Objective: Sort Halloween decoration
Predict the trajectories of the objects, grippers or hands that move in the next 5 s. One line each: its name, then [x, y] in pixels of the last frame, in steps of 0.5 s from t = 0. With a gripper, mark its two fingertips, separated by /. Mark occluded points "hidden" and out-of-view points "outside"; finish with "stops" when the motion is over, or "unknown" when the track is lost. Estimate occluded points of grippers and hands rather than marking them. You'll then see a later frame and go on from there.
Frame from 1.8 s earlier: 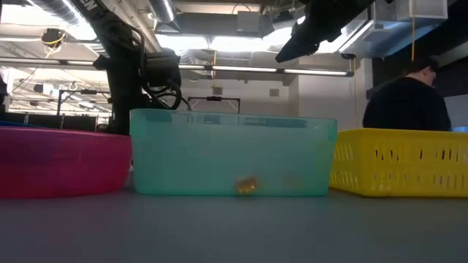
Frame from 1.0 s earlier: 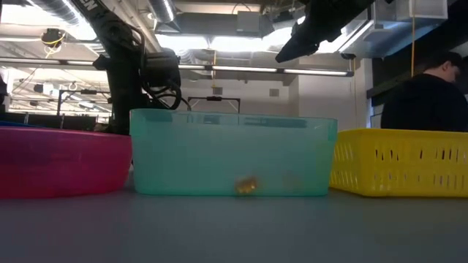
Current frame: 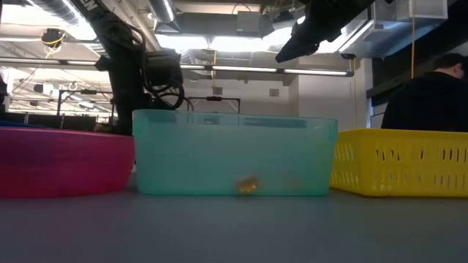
small pale yellow decoration: hidden hidden hidden [295, 49] [355, 64] [356, 64] hidden hidden hidden hidden hidden
robot's left gripper: [147, 169]/[148, 169] [190, 152]/[191, 152] [244, 89]/[244, 88] [293, 55]/[294, 53] [353, 67]/[354, 65] [352, 75]/[354, 74] [346, 85]/[356, 72] [338, 76]/[346, 62] [289, 32]/[294, 24] [245, 28]/[249, 22] [244, 30]/[247, 24]
robot's right gripper: [284, 53]/[278, 61] [284, 53]/[278, 61] [281, 49]/[275, 57] [271, 37]/[267, 46] [284, 31]/[278, 40] [299, 26]/[294, 34] [326, 37]/[324, 40] [341, 80]/[338, 84] [348, 121]/[343, 124] [357, 164]/[346, 164] [354, 178]/[342, 175]

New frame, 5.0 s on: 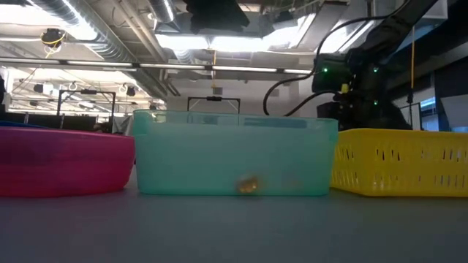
robot's left gripper: [244, 30]/[247, 24] [244, 30]/[247, 24] [244, 30]/[247, 24] [244, 30]/[247, 24] [227, 14]/[230, 7] [187, 13]/[188, 7] [159, 19]/[160, 13] [163, 14]/[165, 7] [163, 14]/[165, 7] [163, 14]/[165, 7] [176, 25]/[179, 18]
robot's right gripper: [354, 178]/[342, 175] [355, 180]/[343, 178] [354, 181]/[347, 179] [353, 181]/[348, 180] [342, 164]/[338, 164] [271, 99]/[268, 100] outside [105, 27]/[107, 31] [98, 44]/[103, 51] [107, 55]/[111, 63] [185, 52]/[181, 56]

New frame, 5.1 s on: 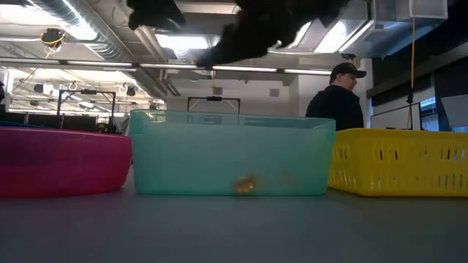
robot's left gripper: [180, 34]/[185, 25] [193, 84]/[203, 79] [195, 133]/[200, 131] [192, 155]/[195, 155] [191, 161]/[194, 161] [187, 171]/[190, 172] [185, 172]/[186, 173] stops
robot's right gripper: [205, 62]/[199, 65] [274, 83]/[270, 85] [282, 82]/[278, 84] [283, 83]/[278, 85] [285, 85]/[279, 87] stops

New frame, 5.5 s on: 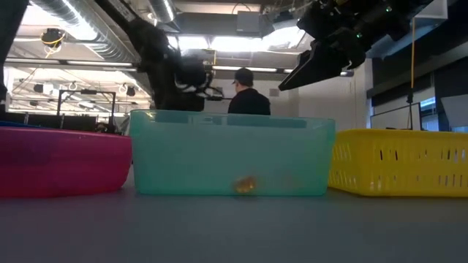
robot's left gripper: [182, 152]/[182, 152] [177, 97]/[177, 97] [129, 84]/[129, 82] [104, 93]/[104, 82] [119, 96]/[120, 82] [124, 96]/[126, 82] [125, 95]/[127, 81] [126, 95]/[128, 80] [132, 96]/[134, 83] stops
robot's right gripper: [286, 87]/[281, 89] [286, 87]/[281, 88] [286, 86]/[280, 88] [286, 86]/[280, 88] [269, 70]/[267, 73] [239, 98]/[243, 101] [236, 139]/[243, 143] [230, 162]/[237, 164] [233, 172]/[239, 173] [236, 175]/[239, 175] [237, 175]/[239, 175]

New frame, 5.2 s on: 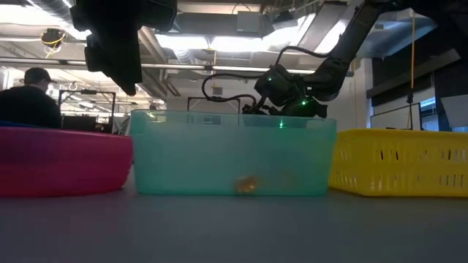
robot's left gripper: [133, 96]/[135, 83] [133, 96]/[135, 83] [164, 93]/[169, 83] [229, 67]/[235, 59] [230, 67]/[236, 58] stops
robot's right gripper: [237, 171]/[239, 172] [250, 156]/[252, 157] [284, 122]/[284, 127] [392, 91]/[385, 100] outside outside outside outside outside [396, 124]/[387, 124] [337, 129]/[339, 129]

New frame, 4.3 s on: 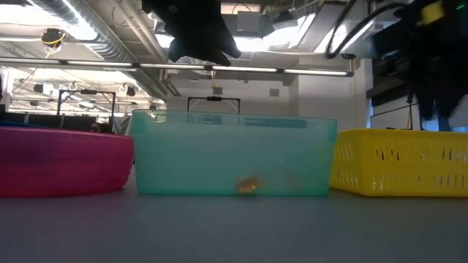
robot's right gripper: [445, 118]/[429, 119] [346, 127]/[345, 127] [343, 148]/[349, 147] [333, 165]/[345, 165] [334, 167]/[346, 166] [336, 176]/[348, 175] [338, 176]/[346, 176] [340, 176]/[344, 176] [340, 175]/[343, 175] [349, 156]/[352, 156] [374, 124]/[375, 126]

